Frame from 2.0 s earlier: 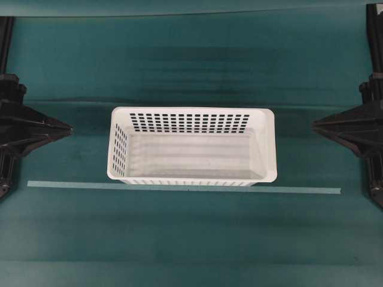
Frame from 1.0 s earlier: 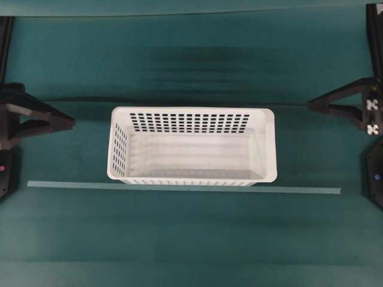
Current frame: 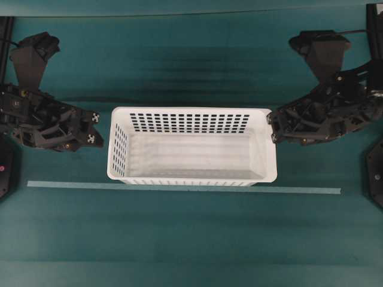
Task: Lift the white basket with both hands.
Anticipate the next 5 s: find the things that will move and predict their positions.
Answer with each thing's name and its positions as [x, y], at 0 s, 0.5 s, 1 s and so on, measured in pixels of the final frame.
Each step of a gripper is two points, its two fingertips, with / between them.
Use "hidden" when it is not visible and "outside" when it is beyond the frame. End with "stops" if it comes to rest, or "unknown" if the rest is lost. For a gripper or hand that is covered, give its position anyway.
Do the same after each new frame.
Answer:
white plastic basket: [192, 146] [192, 146] [192, 146] [192, 146] [192, 146] [192, 146] [192, 146] [191, 146] [192, 143] [193, 134] [199, 119]
robot's left gripper: [111, 144]/[111, 144] [104, 144]/[106, 144] [89, 147]/[124, 148] [105, 151]/[139, 150] [118, 157]/[150, 157] [119, 158]/[150, 158] [133, 158]/[138, 158] [133, 158]/[138, 158] [133, 157]/[136, 157] [129, 145]/[133, 145] [129, 132]/[133, 132]
robot's right gripper: [281, 138]/[282, 138] [268, 136]/[277, 134] [252, 139]/[287, 137] [242, 143]/[277, 143] [236, 150]/[269, 153] [236, 151]/[268, 153] [244, 151]/[251, 152] [244, 151]/[251, 151] [244, 151]/[251, 151] [254, 143]/[261, 144] [267, 132]/[276, 132]

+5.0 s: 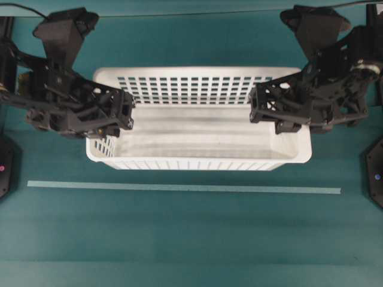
white plastic basket: [199, 118] [202, 94] [202, 69] [207, 52] [205, 47] [205, 46] [197, 70] [197, 105] [200, 122] [196, 133] [192, 140]
robot's left gripper: [130, 132]/[133, 132] [127, 113]/[131, 113] [119, 86]/[123, 86] [114, 68]/[118, 68] [110, 70]/[115, 71] [107, 68]/[111, 69] [110, 96]/[113, 97] [125, 122]/[128, 123] [135, 138]/[138, 139] [136, 149]/[139, 150] [135, 154]/[137, 155]
robot's right gripper: [267, 132]/[276, 132] [277, 110]/[286, 110] [284, 89]/[294, 89] [299, 73]/[311, 72] [299, 65]/[311, 64] [303, 66]/[315, 65] [281, 93]/[292, 91] [272, 126]/[281, 125] [266, 139]/[274, 139] [258, 148]/[266, 148] [248, 155]/[256, 155]

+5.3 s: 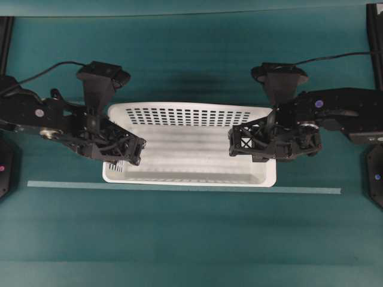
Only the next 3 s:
robot's left gripper: [136, 155]/[139, 156] [137, 158]/[139, 159] [138, 160]/[141, 161] [139, 160]/[142, 161] [133, 157]/[158, 165] [132, 156]/[163, 166] [126, 153]/[157, 163]
robot's right gripper: [246, 158]/[253, 158] [246, 161]/[253, 160] [247, 162]/[254, 162] [246, 163]/[253, 162] [232, 162]/[255, 160] [225, 162]/[258, 158] [236, 154]/[269, 153]

